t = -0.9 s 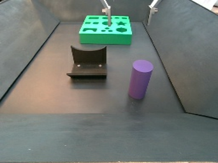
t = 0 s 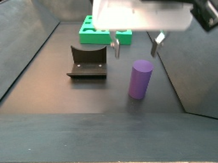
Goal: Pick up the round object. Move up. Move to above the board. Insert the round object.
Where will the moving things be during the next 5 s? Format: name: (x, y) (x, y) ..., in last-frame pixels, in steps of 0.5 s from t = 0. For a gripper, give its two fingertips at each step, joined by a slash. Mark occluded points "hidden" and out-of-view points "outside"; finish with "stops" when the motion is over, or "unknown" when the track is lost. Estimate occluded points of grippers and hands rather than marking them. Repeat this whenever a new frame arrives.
purple cylinder: (140, 80) (140, 80) (137, 80) (137, 79) (138, 70) (143, 60) (158, 43) (170, 20) (169, 4) (151, 0) hidden
robot gripper: (117, 58)/(153, 57) (120, 76)/(155, 73) (128, 75)/(150, 72) (128, 74)/(150, 72) (128, 64)/(152, 63) (133, 54)/(159, 52) (146, 33)/(177, 32) outside outside outside outside

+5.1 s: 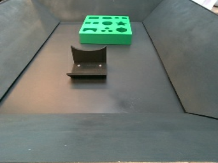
purple cylinder: hidden hidden hidden hidden hidden hidden (108, 2) (107, 7) (106, 12) (107, 13) (108, 17)
robot gripper: outside outside outside outside outside outside outside (100, 2)/(113, 3) (100, 6)/(112, 7) (100, 7)/(113, 8) (101, 12)/(114, 12)

